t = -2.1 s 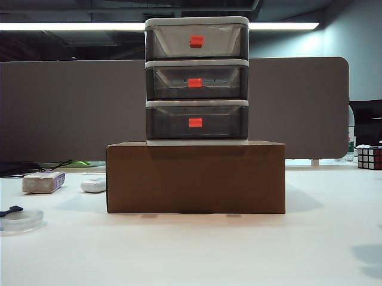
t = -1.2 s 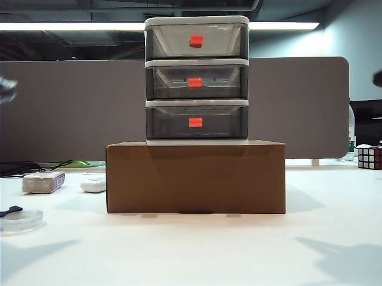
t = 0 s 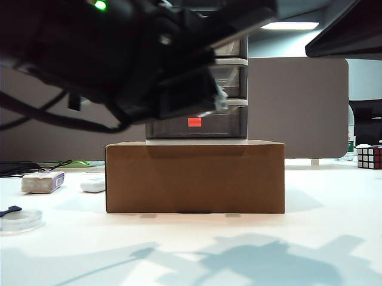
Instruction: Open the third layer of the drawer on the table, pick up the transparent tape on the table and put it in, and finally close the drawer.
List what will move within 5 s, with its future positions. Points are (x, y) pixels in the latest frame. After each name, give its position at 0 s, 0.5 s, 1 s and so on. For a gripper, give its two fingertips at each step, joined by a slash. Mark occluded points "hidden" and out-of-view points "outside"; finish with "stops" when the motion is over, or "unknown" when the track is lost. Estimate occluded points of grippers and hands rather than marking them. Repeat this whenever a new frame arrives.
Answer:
robot's left gripper: (221, 104)/(223, 104) (176, 124)/(211, 121) (178, 121)/(210, 118) (180, 126)/(209, 124) (183, 128)/(210, 125) (188, 123)/(206, 121) (194, 123)/(205, 122) (195, 129)/(208, 127) (194, 127)/(205, 125) (196, 124)/(198, 123) (197, 121)/(200, 121)
robot's right gripper: (308, 46)/(308, 46) (308, 54)/(308, 54) (303, 64)/(303, 64) (303, 62)/(303, 62) (303, 62)/(303, 62) (303, 62)/(303, 62) (297, 40)/(297, 40) (247, 36)/(247, 36) (231, 45)/(231, 45) (226, 45)/(226, 45) (209, 61)/(209, 61)

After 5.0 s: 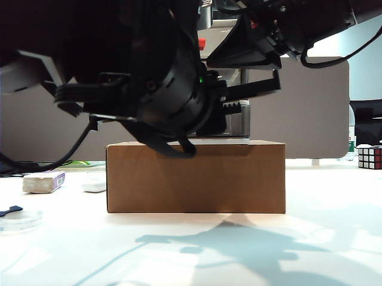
transparent tape roll: (19, 220) (19, 220) (19, 220) (19, 220) (19, 220) (19, 220) (19, 220) (19, 220) (19, 221) (19, 222) (34, 170)
robot's left gripper: (197, 121)/(200, 120) (198, 119)/(202, 118) (197, 116)/(202, 116) (152, 75)/(196, 72) (48, 8)/(70, 1) (56, 70)/(63, 65) (20, 127)/(44, 121) (3, 189)/(43, 190) outside/(28, 223) (11, 217)/(42, 229) (27, 206)/(44, 213)
robot's right gripper: (209, 60)/(209, 60) (209, 60)/(209, 60) (209, 60)/(209, 60) (209, 61)/(209, 61) (211, 74)/(211, 74) (211, 75)/(211, 75) (213, 80)/(213, 80) (216, 92)/(216, 92) stops

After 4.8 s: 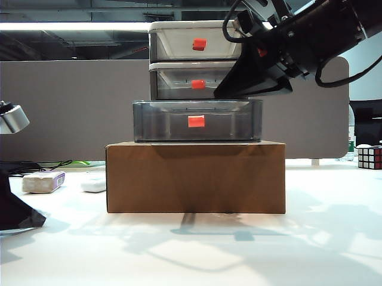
transparent tape roll: (18, 222) (52, 118) (146, 43) (181, 82) (179, 86) (180, 79) (181, 101) (180, 131) (179, 131) (180, 131) (183, 130)
robot's left gripper: (19, 219)/(38, 226) (52, 118)/(70, 119) (147, 48)/(162, 48) (182, 80)/(198, 84) (176, 82)/(201, 89) (172, 79)/(200, 83) (177, 90)/(206, 94) (186, 67)/(218, 64) (196, 104)/(198, 103) (161, 114)/(163, 114) (181, 108)/(182, 108)
robot's right gripper: (216, 93)/(216, 93) (216, 92)/(216, 92) (217, 89)/(217, 89) (225, 58)/(225, 58) (226, 63)/(226, 63) (226, 63)/(226, 63) (227, 37)/(227, 37) (229, 40)/(229, 40) (233, 34)/(233, 34) (233, 32)/(233, 32) (232, 29)/(232, 29)

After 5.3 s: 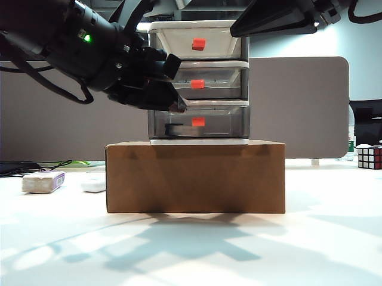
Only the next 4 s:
robot's left gripper: (181, 109)/(183, 109) (173, 116)/(174, 117) outside (8, 54)/(10, 53) (27, 105)/(28, 105) outside outside outside outside
robot's right gripper: (233, 29)/(233, 29) (233, 29)/(233, 29) outside outside (359, 91)/(359, 91) outside outside outside outside

